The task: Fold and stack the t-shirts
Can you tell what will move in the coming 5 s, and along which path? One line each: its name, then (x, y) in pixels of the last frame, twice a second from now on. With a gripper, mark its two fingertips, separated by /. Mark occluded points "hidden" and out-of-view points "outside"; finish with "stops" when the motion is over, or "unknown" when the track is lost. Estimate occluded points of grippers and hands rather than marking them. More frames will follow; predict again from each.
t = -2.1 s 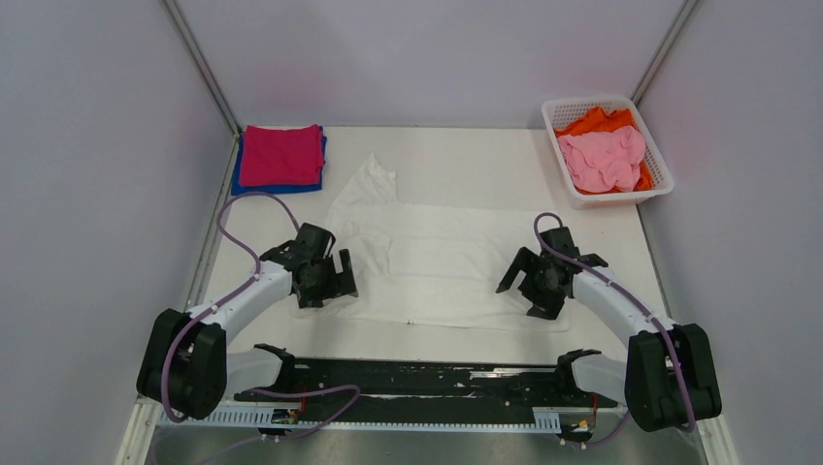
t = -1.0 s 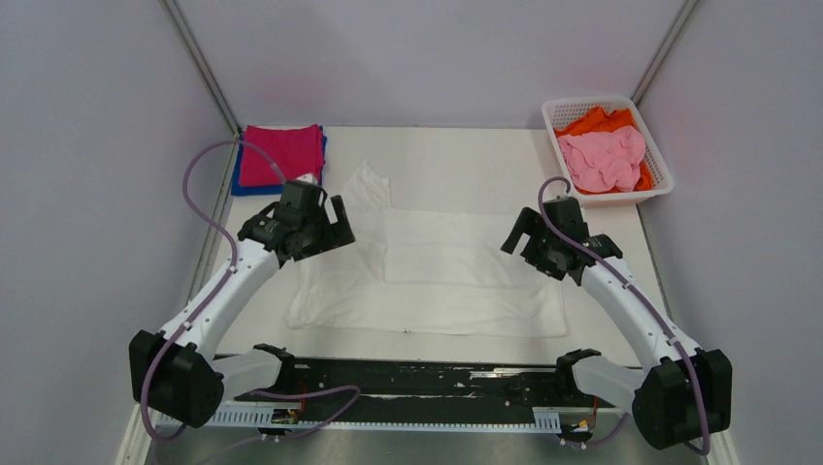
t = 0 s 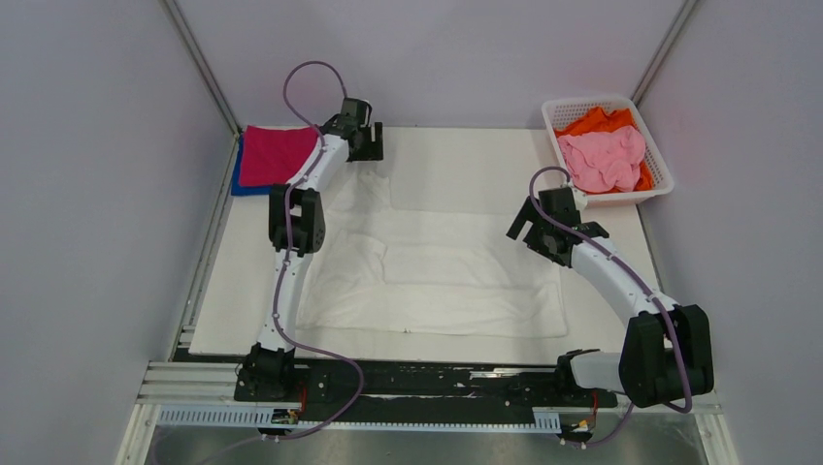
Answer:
white t-shirt with brushstroke print: (422, 268) (422, 268) (422, 268) (423, 269) (426, 271) (428, 273) (428, 276) (428, 280) (428, 284) stops
robot's left gripper: (354, 160)/(380, 159) (363, 165)/(378, 165) (375, 172)/(375, 172) (367, 182)/(367, 182) (362, 189)/(362, 189) (359, 203)/(359, 203) (355, 208)/(355, 208) (347, 221)/(347, 221) (335, 238)/(335, 238) (328, 280)/(328, 280) (309, 298)/(345, 288)
robot's right gripper: (513, 234)/(546, 252) (513, 234)/(547, 252) (517, 237)/(551, 255) (524, 226)/(558, 245) (529, 199)/(558, 215) (529, 204)/(553, 214) (542, 216)/(552, 221) (550, 223)/(551, 223) (557, 236)/(558, 236) (555, 266)/(556, 266) (544, 271)/(578, 294)

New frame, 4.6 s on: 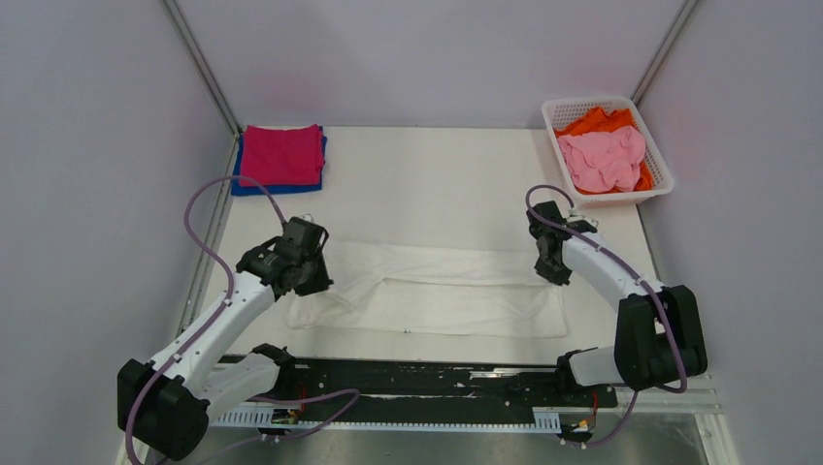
white t-shirt with brushstroke print: (428, 289) (428, 289) (431, 283) (443, 253) (435, 232) stops
robot's left gripper: (325, 286)/(327, 286) (313, 296)/(348, 285) (345, 270)/(374, 254) (389, 184)/(410, 164) (440, 153)/(456, 138) (427, 156)/(451, 146) (381, 243)/(412, 240) (366, 326)/(396, 325) (383, 334)/(401, 333) (391, 334)/(395, 333) (386, 336)/(386, 336)
robot's right gripper: (552, 280)/(556, 282) (545, 256)/(578, 281) (493, 250)/(525, 266) (461, 271)/(490, 280) (415, 307)/(443, 302) (437, 271)/(467, 271) (456, 304)/(487, 308) (462, 322)/(487, 327) (467, 329)/(481, 333) (473, 337)/(477, 338) (474, 337)/(474, 337)

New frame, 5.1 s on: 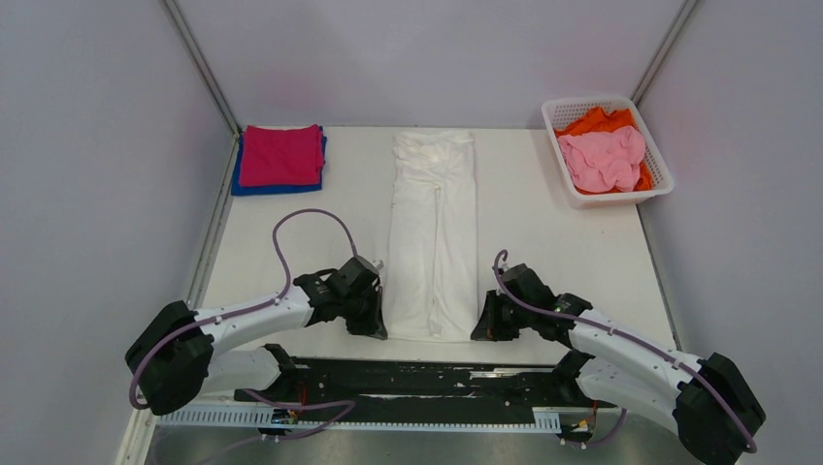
white t-shirt with brushstroke print: (432, 236) (433, 228) (434, 209) (435, 200) (435, 195) (435, 195) (435, 195) (435, 195) (435, 195) (431, 216) (424, 242)
robot's left gripper: (386, 336)/(386, 336) (397, 306)/(397, 306) (401, 237)/(401, 237) (400, 208)/(400, 208) (399, 204)/(399, 204) (383, 192)/(411, 182) (376, 245)/(405, 237) (384, 251)/(402, 245) (390, 253)/(399, 250) (394, 262)/(394, 262) (379, 313)/(379, 313)
robot's right gripper: (472, 337)/(472, 337) (466, 309)/(467, 309) (474, 244)/(474, 245) (473, 208)/(474, 209) (474, 201)/(476, 202) (466, 189)/(496, 198) (470, 238)/(498, 250) (468, 250)/(488, 260) (469, 254)/(481, 261) (471, 270)/(471, 270) (465, 318)/(466, 318)

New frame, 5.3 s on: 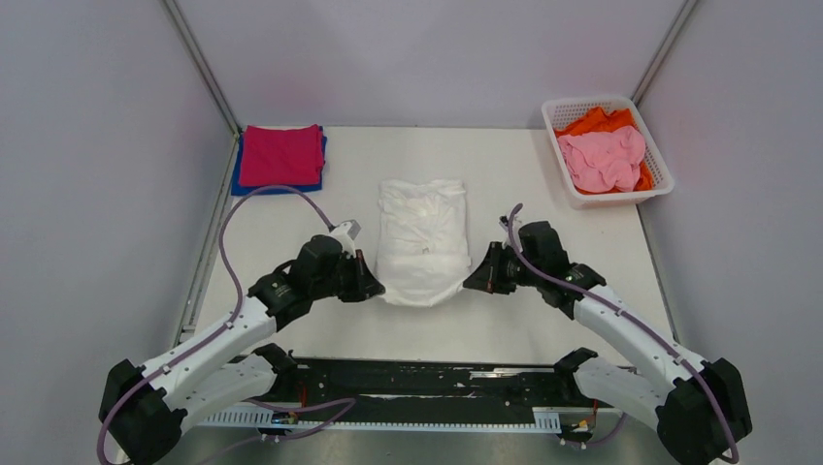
white t-shirt with brushstroke print: (422, 243) (422, 222) (423, 220) (423, 220) (423, 220) (423, 220) (420, 218) (419, 221) (420, 240) stops
robot's left gripper: (383, 288)/(383, 288) (374, 228)/(374, 228) (377, 196)/(377, 196) (381, 191)/(381, 191) (364, 178)/(392, 166) (387, 189)/(413, 180) (395, 189)/(420, 179) (390, 196)/(415, 186) (374, 216)/(404, 209) (353, 249)/(384, 238) (374, 248)/(391, 239)
robot's right gripper: (464, 284)/(465, 284) (472, 222)/(472, 222) (473, 194)/(474, 194) (470, 191)/(471, 192) (462, 171)/(487, 183) (450, 182)/(472, 194) (438, 183)/(458, 197) (440, 190)/(460, 204) (449, 208)/(474, 220) (480, 208)/(511, 220) (487, 216)/(519, 228)

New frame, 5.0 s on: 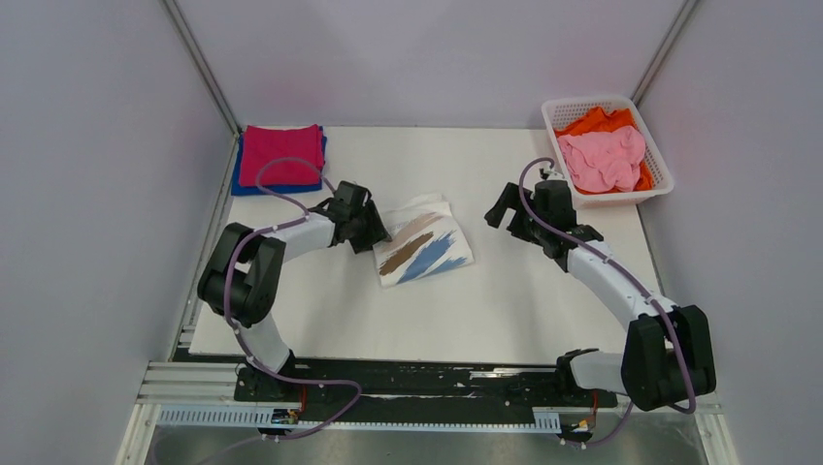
white t-shirt with brushstroke print: (420, 240) (408, 222) (365, 187) (328, 156) (317, 144) (300, 122) (295, 123) (289, 132) (279, 147) stops
robot's left gripper: (376, 247)/(391, 239) (378, 213)/(378, 213) (334, 166)/(334, 166) (313, 129)/(313, 129) (310, 121)/(310, 121) (296, 93)/(296, 93) (296, 100)/(296, 100) (279, 109)/(279, 109) (236, 125)/(264, 134) (231, 128)/(263, 130) (276, 129)/(314, 121)
robot's right gripper: (487, 216)/(519, 228) (494, 217)/(527, 229) (498, 217)/(531, 229) (499, 221)/(533, 233) (500, 219)/(534, 231) (500, 219)/(533, 231) (500, 221)/(534, 233) (501, 221)/(535, 233) (505, 224)/(539, 236) (508, 219)/(542, 232) (511, 218)/(545, 233)

